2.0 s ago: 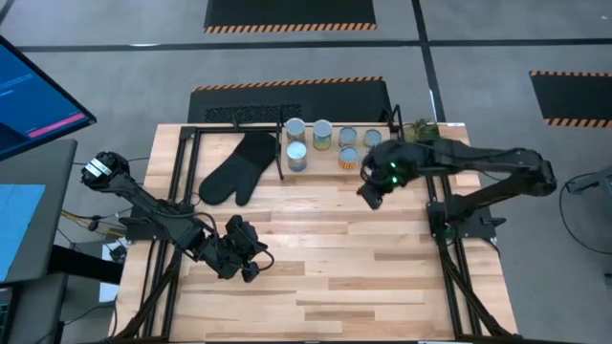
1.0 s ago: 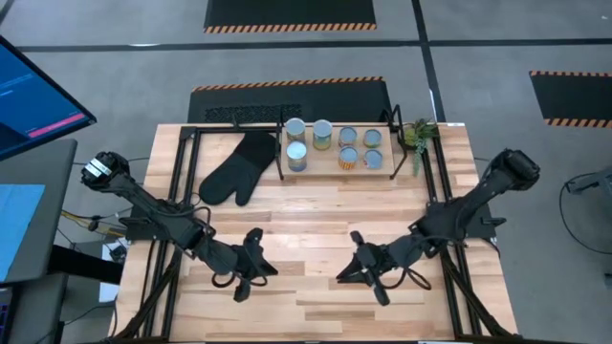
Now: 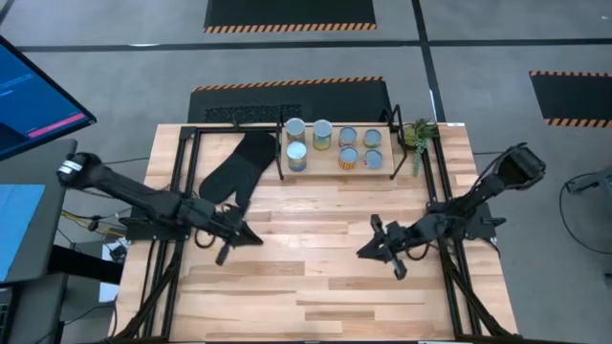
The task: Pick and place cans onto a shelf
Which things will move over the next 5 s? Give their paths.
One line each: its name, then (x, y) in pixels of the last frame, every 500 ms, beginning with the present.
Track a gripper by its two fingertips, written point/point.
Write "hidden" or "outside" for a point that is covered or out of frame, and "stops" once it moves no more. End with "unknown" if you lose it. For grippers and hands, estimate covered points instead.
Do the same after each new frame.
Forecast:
robot's left gripper: (264, 246)/(264, 246) (246, 222)/(246, 222) (240, 212)/(240, 212) stops
robot's right gripper: (358, 258)/(356, 253) (373, 241)/(371, 237) (369, 228)/(367, 224) (369, 217)/(367, 214) stops

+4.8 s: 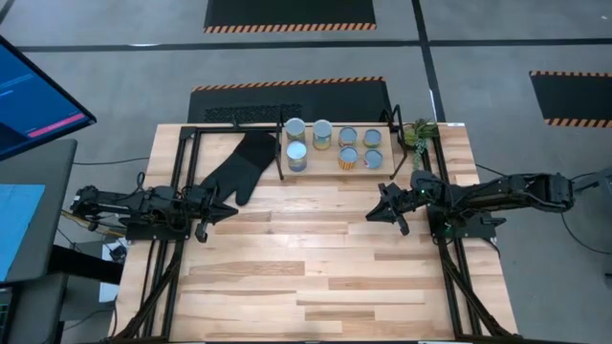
robot's left gripper: (237, 212)/(237, 212) (237, 212)/(237, 212) (237, 212)/(237, 212) (237, 212)/(237, 212) (237, 212)/(237, 212) (238, 199)/(238, 199) (243, 191)/(243, 191) (261, 181)/(261, 181) (282, 177)/(282, 177) (300, 172)/(300, 172) (300, 162)/(300, 162)

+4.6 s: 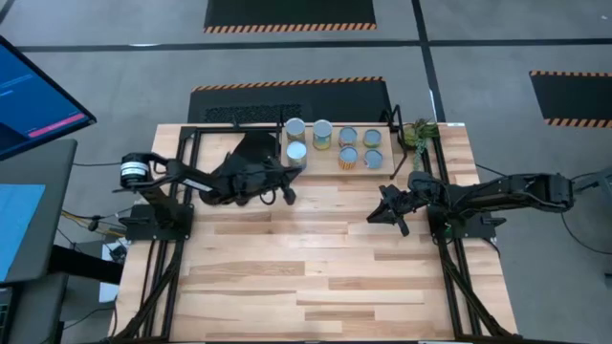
robot's left gripper: (302, 170)/(302, 170) (300, 161)/(300, 161) (302, 166)/(302, 166) (293, 193)/(293, 193) (245, 180)/(245, 180) (236, 183)/(236, 183) (237, 192)/(237, 192) stops
robot's right gripper: (368, 221)/(366, 219) (368, 221)/(366, 219) (368, 221)/(366, 219) (368, 222)/(367, 219) (368, 223)/(367, 220) (369, 223)/(368, 221) (369, 223)/(368, 221) (369, 224)/(368, 221) (374, 228)/(373, 225) (389, 227)/(387, 224) (390, 228)/(388, 225)

